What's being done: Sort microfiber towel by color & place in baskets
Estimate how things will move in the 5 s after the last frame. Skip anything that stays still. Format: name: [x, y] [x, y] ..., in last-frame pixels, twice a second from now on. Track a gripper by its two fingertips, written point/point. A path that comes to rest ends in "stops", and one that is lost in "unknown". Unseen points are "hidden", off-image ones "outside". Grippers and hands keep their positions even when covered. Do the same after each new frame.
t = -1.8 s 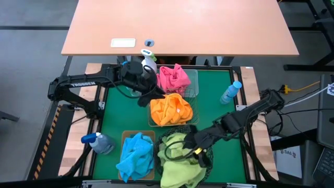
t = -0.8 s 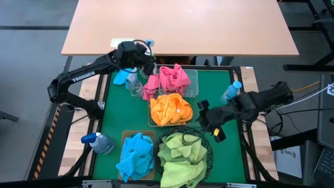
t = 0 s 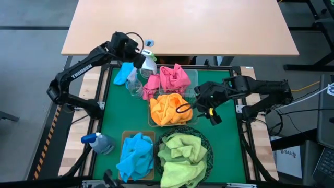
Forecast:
robot's left gripper: [144, 56]/[146, 58] [155, 72]/[156, 76] [159, 79]/[160, 82] [157, 76]/[159, 79] [155, 76]/[157, 79] [156, 80]/[157, 83] [153, 82]/[154, 84] [153, 82]/[155, 84] [154, 85]/[156, 87] [152, 82]/[155, 84] [150, 80]/[155, 82]

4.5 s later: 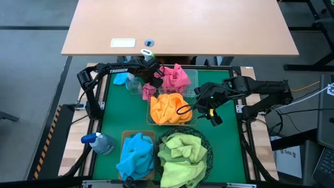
pink microfiber towel: [150, 88] [150, 88] [150, 88] [151, 87] [155, 81] [165, 67] [172, 69] [174, 77] [177, 78] [180, 80] [180, 80]
robot's left gripper: [152, 82]/[155, 84] [150, 80]/[155, 82] [151, 81]/[156, 84] [154, 83]/[154, 83] [156, 78]/[156, 78] [164, 60]/[164, 60] [174, 63]/[174, 63] [177, 74]/[178, 75] [175, 71]/[177, 75] [164, 55]/[166, 59] [132, 45]/[136, 47]
robot's right gripper: [197, 118]/[194, 110] [197, 118]/[194, 110] [198, 118]/[194, 110] [202, 117]/[198, 109] [203, 118]/[199, 111] [199, 120]/[195, 112] [197, 120]/[194, 112] [198, 120]/[194, 112] [200, 121]/[196, 113] [209, 116]/[205, 108] [212, 115]/[210, 106]

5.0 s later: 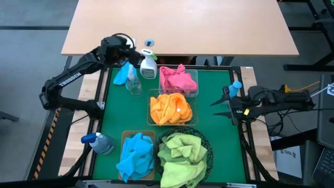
blue microfiber towel: [125, 75] [125, 75] [125, 75] [125, 75] [125, 75] [125, 75] [125, 75] [125, 75] [125, 75] [123, 70] [121, 65]
robot's left gripper: [132, 45]/[136, 47] [127, 49]/[131, 51] [124, 48]/[129, 50] [123, 56]/[128, 57] [127, 64]/[131, 65] [128, 70]/[131, 70] [130, 73]/[134, 74] [131, 72]/[133, 73] [132, 73]/[132, 73] [129, 65]/[129, 65] [120, 54]/[120, 54]

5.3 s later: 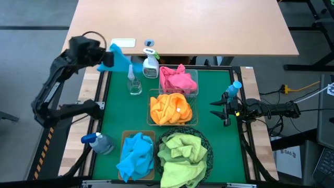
blue microfiber towel: [119, 61] [117, 72] [115, 82] [120, 86] [136, 86] [148, 91] [140, 118] [132, 145] [132, 158] [135, 159] [136, 158]
robot's left gripper: [113, 53]/[113, 53] [106, 58]/[106, 58] [104, 72]/[104, 72] [103, 73]/[103, 73] [118, 61]/[118, 61] [143, 85]/[143, 85] [137, 112]/[137, 112] [125, 142]/[125, 142] [131, 145]/[131, 145] [140, 151]/[140, 151] [142, 156]/[142, 157]

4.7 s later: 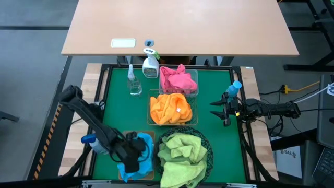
robot's left gripper: [141, 155]/[141, 155] [142, 156]/[142, 157] [141, 156]/[142, 160] [141, 156]/[142, 160] [148, 146]/[148, 151] [155, 112]/[154, 119] [133, 101]/[132, 107] [126, 97]/[126, 103] [123, 98]/[123, 103] [127, 99]/[127, 104] [128, 96]/[129, 101]

